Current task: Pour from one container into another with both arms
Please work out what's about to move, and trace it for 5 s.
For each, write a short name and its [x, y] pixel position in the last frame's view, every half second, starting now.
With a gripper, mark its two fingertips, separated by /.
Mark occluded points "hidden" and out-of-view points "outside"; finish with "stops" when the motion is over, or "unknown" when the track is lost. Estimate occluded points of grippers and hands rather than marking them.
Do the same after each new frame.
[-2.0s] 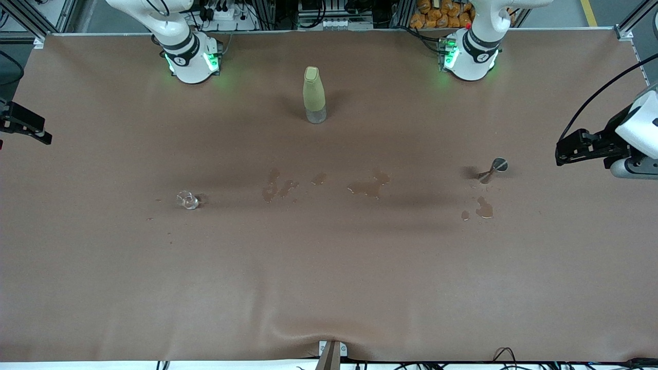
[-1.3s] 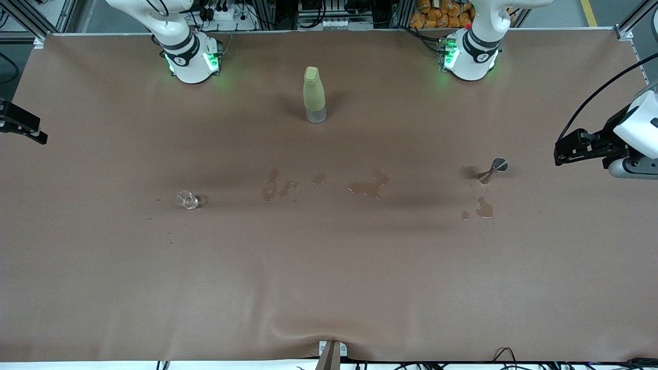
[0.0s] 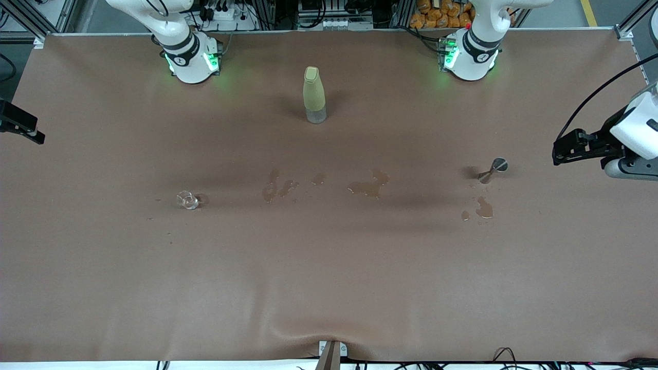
robot's left gripper: [556, 163]/[600, 166] [555, 162]/[599, 167] [555, 162]/[599, 167] [551, 159]/[594, 169] [554, 157]/[585, 181] [548, 160]/[564, 192] [532, 154]/[537, 186] [527, 153]/[526, 182] [514, 157]/[512, 184] [503, 162]/[502, 184] [496, 164]/[494, 185]
robot's right gripper: outside/[40, 140] outside/[40, 141] outside/[40, 142] outside/[40, 142] outside/[35, 135] outside/[3, 120] outside [40, 180]/[51, 143] [101, 200]/[106, 169] [128, 209]/[132, 182] [149, 210]/[153, 184]

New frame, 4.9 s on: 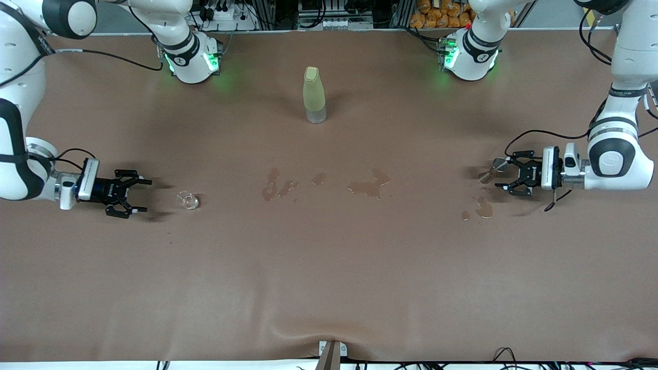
small clear glass cup: [187, 200] [187, 200] [187, 200] [187, 200] [187, 200] [187, 200] [189, 198] [189, 200] [178, 193] [167, 186] [158, 172]
metal jigger: [493, 171] [493, 171] [493, 171] [493, 171] [493, 171] [493, 171] [493, 177] [491, 178] [459, 183] [428, 188] [389, 189]
robot's left gripper: [497, 163]/[495, 184] [492, 165]/[490, 186] [489, 167]/[488, 185] [488, 168]/[488, 183] [487, 168]/[486, 183] [487, 168]/[486, 183] [487, 171]/[487, 180] [487, 174]/[487, 180] [473, 182]/[473, 189] [437, 188]/[436, 195] [382, 189]/[382, 196]
robot's right gripper: [147, 210]/[151, 184] [160, 211]/[164, 186] [171, 214]/[176, 189] [183, 217]/[188, 192] [192, 217]/[197, 192] [198, 216]/[202, 192] [205, 209]/[206, 198] [206, 208]/[207, 203] [201, 209]/[202, 204] [194, 194]/[194, 189] [181, 173]/[181, 168]

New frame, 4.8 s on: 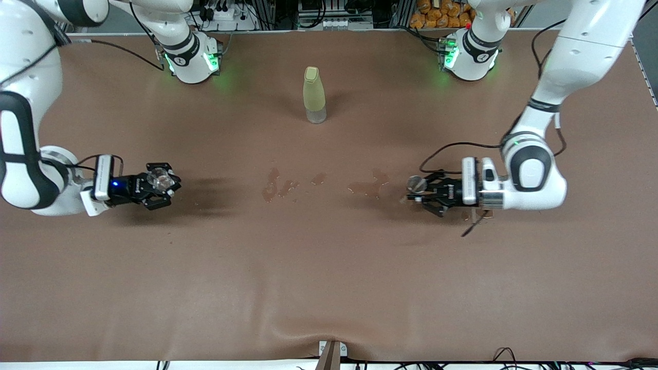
small clear glass cup: [161, 182] [154, 162] [169, 148] [195, 141] [224, 137] [254, 134] [270, 133] [277, 134] [285, 134] [291, 135] [294, 137]
metal jigger: [411, 190] [365, 187] [332, 184] [310, 182] [299, 180] [287, 178] [284, 179] [285, 181] [287, 183] stops
robot's left gripper: [408, 190]/[407, 197] [362, 187]/[362, 193] [331, 185]/[330, 191] [296, 180]/[295, 186] [280, 173]/[279, 179] [280, 176]/[279, 182] [281, 176]/[280, 183] [282, 179]/[282, 185] [285, 182]/[285, 189] [287, 183]/[287, 190] [290, 184]/[290, 190]
robot's right gripper: [185, 184]/[185, 179] [181, 166]/[180, 160] [196, 150]/[195, 144] [223, 142]/[222, 136] [252, 140]/[251, 134] [280, 137]/[279, 131] [303, 135]/[302, 129] [305, 138]/[305, 132] [311, 138]/[311, 133] [314, 137]/[314, 131] [317, 137]/[316, 131]

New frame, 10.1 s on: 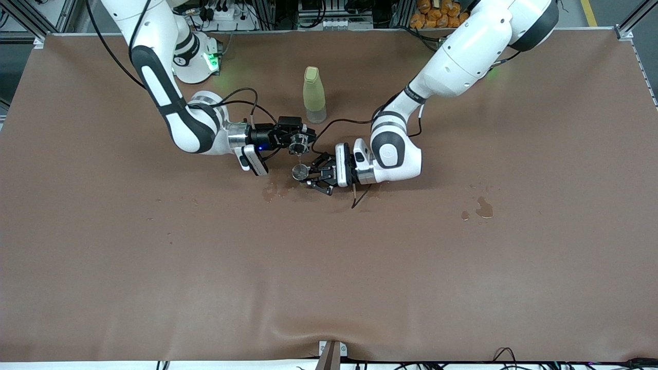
small clear glass cup: [299, 144] [299, 144] [299, 145] [299, 145] [299, 146] [299, 147] [299, 145] [288, 146] [246, 151] [198, 159] [187, 168]
metal jigger: [301, 177] [301, 177] [301, 177] [302, 176] [302, 174] [302, 174] [306, 176] [321, 177] [356, 177] [399, 175] [439, 177]
robot's left gripper: [299, 174]/[299, 181] [299, 174]/[299, 180] [299, 174]/[299, 180] [299, 173]/[300, 179] [301, 171]/[301, 177] [301, 171]/[301, 177] [301, 171]/[301, 177] [317, 177]/[318, 183] [351, 174]/[352, 181] [403, 170]/[403, 177] [464, 169]/[465, 176]
robot's right gripper: [324, 136]/[323, 133] [324, 137]/[323, 133] [324, 135]/[323, 132] [324, 135]/[323, 133] [324, 136]/[322, 133] [323, 137]/[322, 135] [323, 138]/[322, 134] [323, 140]/[322, 134] [274, 155]/[274, 148] [202, 160]/[202, 154] [190, 171]/[191, 166]

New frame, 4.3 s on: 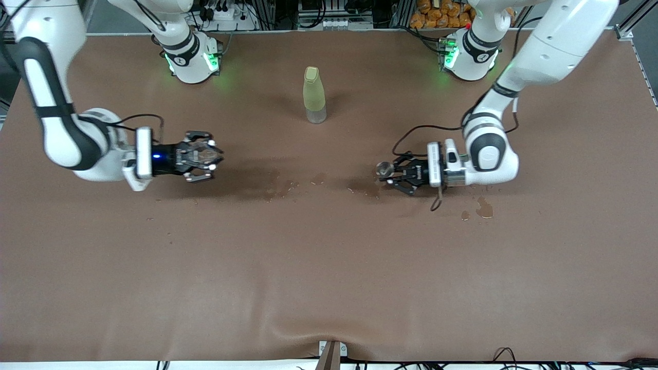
small clear glass cup: [203, 155] [192, 164] [181, 172] [172, 180] [174, 185] [175, 189] [177, 193] [176, 197] [172, 203] stops
metal jigger: [381, 175] [422, 176] [462, 178] [496, 179] stops
robot's left gripper: [380, 173]/[380, 179] [439, 169]/[439, 175] [488, 169]/[489, 176] [490, 177]/[492, 183] [489, 179]/[491, 185] [489, 179]/[491, 187] [492, 172]/[496, 194] [514, 172]/[518, 198] [551, 172]/[557, 201] [588, 179]/[601, 210] [587, 186]/[611, 213]
robot's right gripper: [227, 158]/[227, 151] [192, 166]/[192, 160] [187, 176]/[187, 172] [191, 185]/[191, 180] [197, 192]/[197, 187] [196, 197]/[197, 193] [195, 200]/[195, 194] [185, 213]/[187, 192] [159, 223]/[162, 197] [125, 219]/[128, 190] [92, 207]/[101, 176]

